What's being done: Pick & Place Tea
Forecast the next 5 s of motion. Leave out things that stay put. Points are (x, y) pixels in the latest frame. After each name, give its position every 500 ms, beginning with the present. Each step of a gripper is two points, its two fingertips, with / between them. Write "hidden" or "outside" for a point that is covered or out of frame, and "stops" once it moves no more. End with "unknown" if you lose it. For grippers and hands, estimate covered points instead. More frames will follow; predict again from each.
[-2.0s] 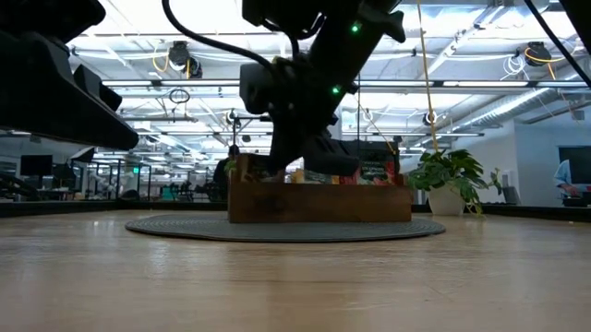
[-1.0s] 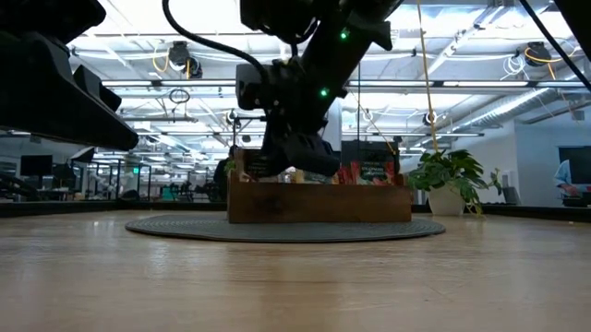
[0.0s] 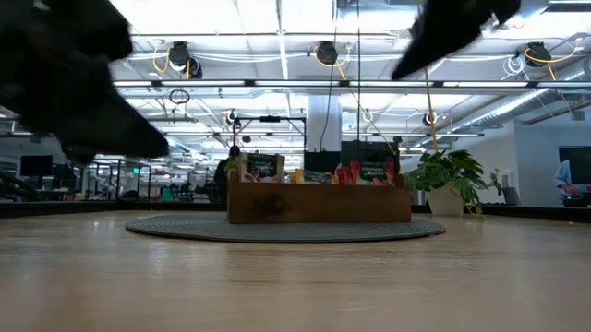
left gripper: (163, 149)/(165, 146) (218, 200)/(216, 196) (222, 207)/(220, 203) (225, 207)/(224, 204) (229, 207)/(228, 204) (225, 201)/(224, 197) (221, 195)/(220, 191) (217, 192)/(217, 189) (214, 189)/(214, 186) (208, 189)/(209, 185) (196, 199)/(198, 195)
right gripper: (394, 78)/(392, 75) (428, 148)/(426, 145) (438, 190)/(435, 187) (418, 187)/(416, 184) (414, 199)/(412, 196) (416, 192)/(413, 188) (419, 186)/(416, 182) (424, 186)/(421, 182) (430, 185)/(426, 181) (434, 186)/(430, 182) (433, 194)/(430, 190)

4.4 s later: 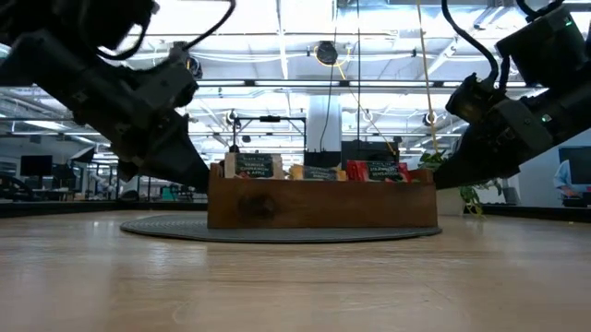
left gripper: (211, 187)/(211, 184) (198, 197)/(200, 193) (186, 206)/(189, 203) (186, 198)/(189, 194) (206, 183)/(208, 179) (219, 192)/(220, 189) (230, 151)/(231, 147) (344, 68)/(343, 64) (526, 60)/(522, 59) (589, 106)/(589, 109) (589, 166)/(561, 173)
right gripper: (434, 184)/(430, 181) (433, 192)/(430, 189) (433, 200)/(430, 196) (437, 201)/(434, 197) (446, 194)/(442, 190) (444, 195)/(440, 191) (452, 188)/(448, 184) (471, 173)/(467, 170) outside outside outside

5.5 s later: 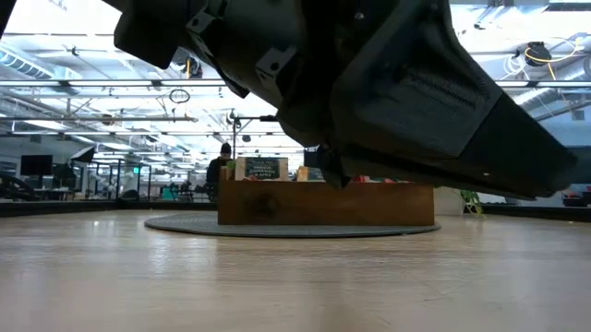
red strawberry tea packet: hidden hidden (573, 244) (566, 250) (558, 257) (557, 253) (550, 246) (541, 252) (522, 242) (541, 242) (541, 242)
left gripper: (569, 179)/(537, 192) (556, 179)/(528, 192) (545, 187)/(523, 197) (507, 200)/(490, 206) (470, 217)/(452, 218) (492, 251)/(462, 243) (513, 258)/(473, 246) (525, 261)/(485, 248) (525, 255)/(499, 246) (561, 251)/(547, 248) (561, 251)/(547, 248)
right gripper: outside outside outside outside outside outside outside (587, 239)/(564, 219) (585, 235)/(560, 219) (589, 214)/(577, 196) (589, 238)/(589, 223)

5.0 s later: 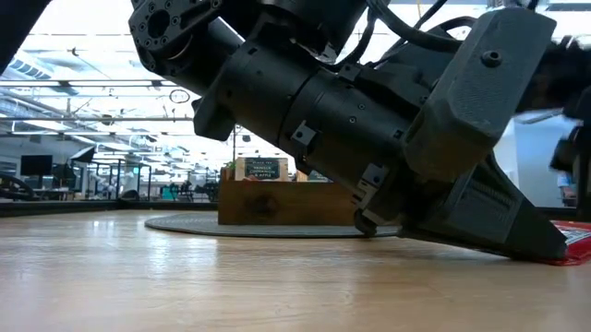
red strawberry tea packet: (541, 242) (543, 242) (547, 241) (551, 241) (546, 197) (525, 87) (513, 44) (493, 44) (470, 51) (452, 60) (452, 72)
left gripper: (561, 251)/(547, 248) (562, 251)/(549, 248) (539, 250)/(522, 246) (515, 249)/(496, 245) (501, 249)/(480, 243) outside outside outside outside (474, 15)/(464, 20) (463, 19)/(452, 26)
right gripper: (589, 238)/(589, 223) (589, 234)/(561, 224) (575, 230)/(553, 222) (560, 225)/(545, 221) (548, 181)/(541, 178) (541, 78)/(544, 73) (523, 15)/(529, 13) (509, 12)/(514, 10) (497, 21)/(502, 19) (485, 31)/(489, 29) (478, 48)/(480, 44)

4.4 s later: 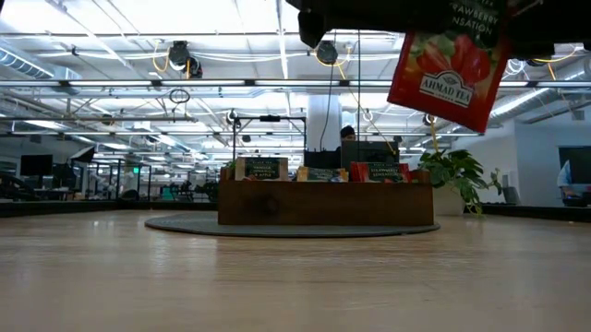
wooden tea box: (326, 201) (326, 201) (326, 201) (326, 201) (326, 201) (325, 201) (321, 201) (315, 201) stops
red strawberry tea packet: (452, 57) (452, 70) (452, 82) (445, 96) (403, 113) (378, 143) (376, 157) (379, 152) (371, 161) (367, 149) (366, 132)
left gripper: (477, 14)/(466, 18) (465, 18)/(454, 25) (453, 22)/(442, 32) (433, 27)/(419, 43) outside (282, 41)/(271, 53) (292, 48)/(281, 59) (310, 58)/(299, 68) (293, 100)/(284, 109) (297, 121)/(286, 129) (315, 109)/(305, 116)
right gripper: (487, 28)/(491, 26) (479, 45)/(482, 41) (472, 62)/(472, 55) (459, 77)/(458, 69) (410, 92)/(412, 86) (387, 128)/(387, 123) (387, 143)/(387, 139) (388, 137)/(389, 133) (383, 148)/(385, 145) (380, 138)/(383, 134) (383, 122)/(385, 118)

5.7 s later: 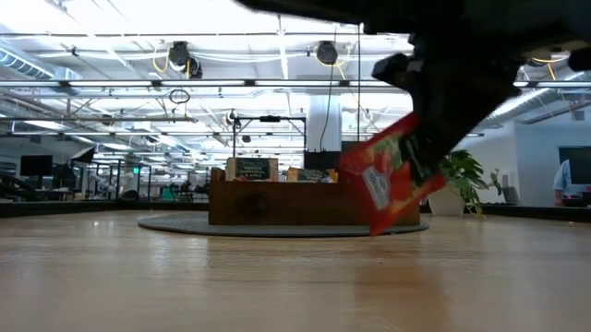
red strawberry tea packet: (392, 172) (368, 177) (358, 172) (352, 150) (345, 128) (338, 118) (332, 115) (340, 102) (321, 117) (334, 96) (388, 30)
left gripper: (427, 14)/(412, 20) (443, 14)/(425, 20) (369, 61)/(342, 81) (370, 53)/(345, 71) (371, 45)/(348, 61) (367, 54)/(348, 65) (359, 68)/(348, 72) (365, 59)/(357, 61) (344, 81)/(337, 82) (355, 57)/(349, 58) outside
right gripper: (421, 163)/(421, 156) (408, 172)/(408, 164) (399, 170)/(399, 162) (395, 147)/(395, 140) (390, 124)/(391, 117) (386, 114)/(387, 106) (382, 112)/(383, 105) (387, 99)/(387, 88) (453, 59)/(448, 49) (511, 40)/(499, 26) (500, 27)/(500, 14)

